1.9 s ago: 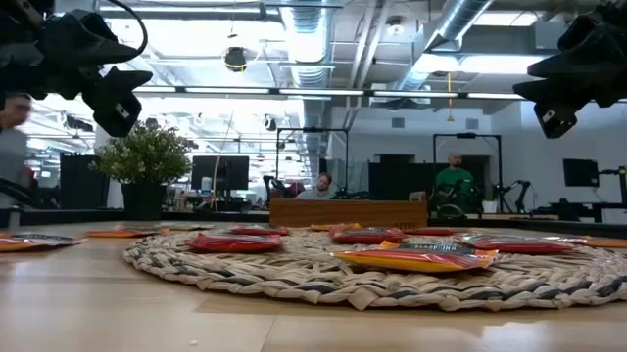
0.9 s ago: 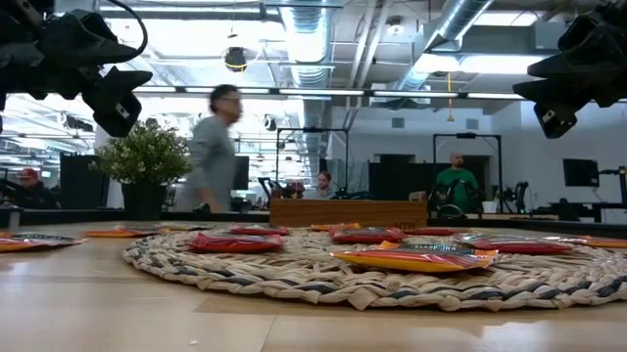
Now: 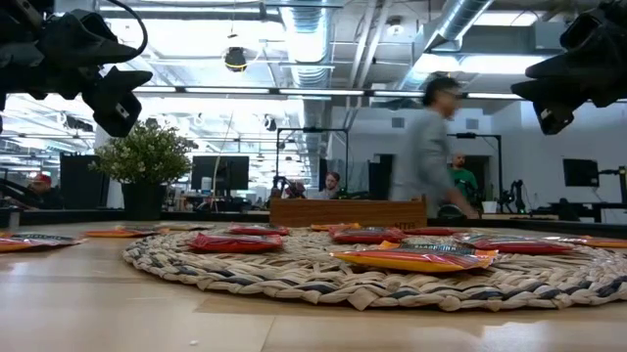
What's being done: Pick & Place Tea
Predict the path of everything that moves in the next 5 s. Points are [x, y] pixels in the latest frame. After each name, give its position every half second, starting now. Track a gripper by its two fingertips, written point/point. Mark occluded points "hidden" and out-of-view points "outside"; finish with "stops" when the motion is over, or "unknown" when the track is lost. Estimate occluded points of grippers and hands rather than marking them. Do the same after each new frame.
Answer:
robot's right gripper: [524, 77]/[512, 90] [522, 78]/[510, 89] [518, 75]/[507, 89] [511, 78]/[503, 92] [499, 48]/[495, 59] [475, 90]/[476, 95] [470, 137]/[472, 140] [477, 174]/[480, 175] [474, 204]/[478, 202] [465, 222]/[470, 219] [466, 223]/[472, 220]

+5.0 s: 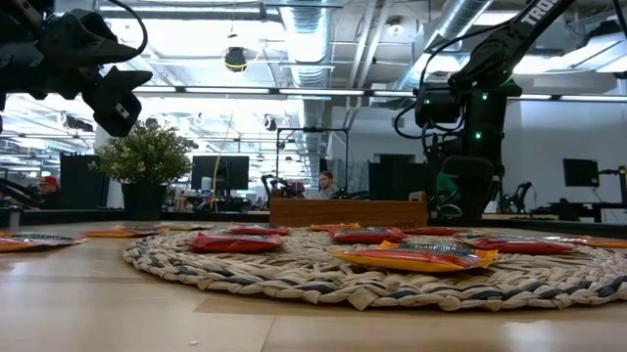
tan tea packet: [474, 233] [474, 232] [473, 230] [473, 230] [473, 230] [479, 222] [477, 199] [432, 153] [385, 131] [382, 145] [387, 166]
robot's right gripper: [466, 223]/[472, 220] [471, 229]/[478, 225] [470, 236]/[477, 231] [474, 240]/[481, 238] [477, 240]/[481, 239] [487, 236]/[488, 236] [476, 182]/[476, 182] [420, 119]/[420, 119] [388, 114]/[388, 114] [380, 119]/[380, 119] [393, 155]/[393, 155]

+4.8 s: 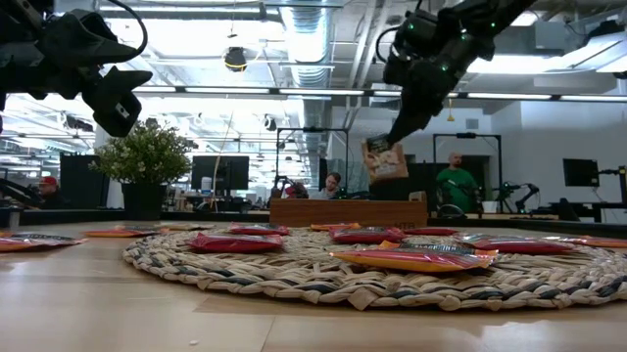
tan tea packet: [385, 158] [391, 178] [391, 184] [391, 184] [391, 188] [390, 198] [388, 200] [385, 200] stops
robot's right gripper: [387, 141]/[387, 141] [394, 162]/[394, 162] [394, 169]/[394, 169] [393, 169]/[393, 169] [394, 169]/[394, 170] [394, 170]/[395, 171] [395, 191]/[395, 190] stops

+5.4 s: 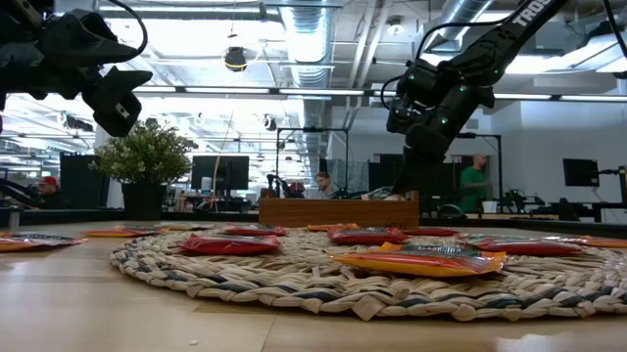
robot's right gripper: [392, 191]/[392, 191] [392, 173]/[392, 173] [393, 175]/[393, 175] [400, 181]/[401, 181] [406, 177]/[408, 177] [517, 137]/[512, 144] outside outside outside outside outside

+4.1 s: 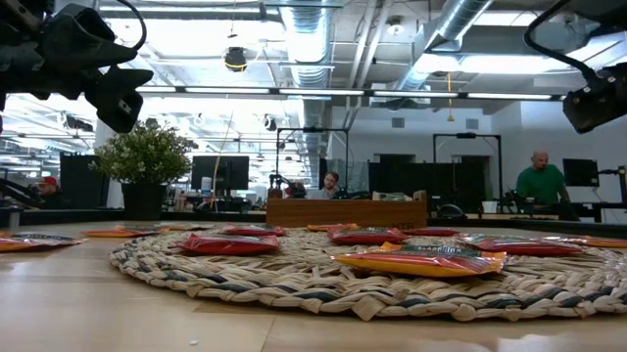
tan tea packet: hidden hidden hidden hidden hidden [617, 137] [440, 129] [402, 176] [388, 182] [392, 193] [392, 194]
robot's right gripper: outside outside outside outside outside outside [442, 125]/[442, 125] [403, 167]/[403, 167] [390, 170]/[390, 170] [393, 178]/[393, 178] [394, 179]/[394, 179]

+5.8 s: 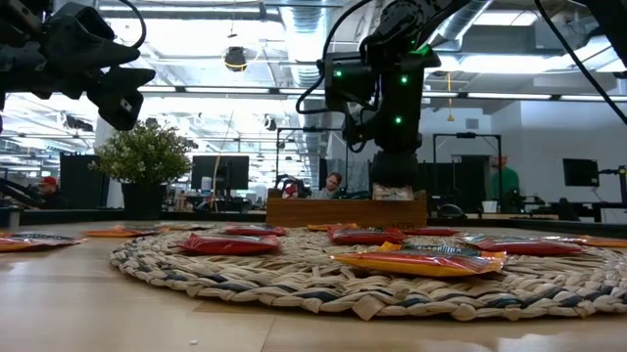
robot's right gripper: [395, 183]/[395, 183] [396, 189]/[396, 189] [394, 188]/[394, 188] [398, 191]/[399, 190] [398, 195]/[401, 186] [403, 152]/[406, 140] [461, 52]/[452, 57] outside outside outside outside

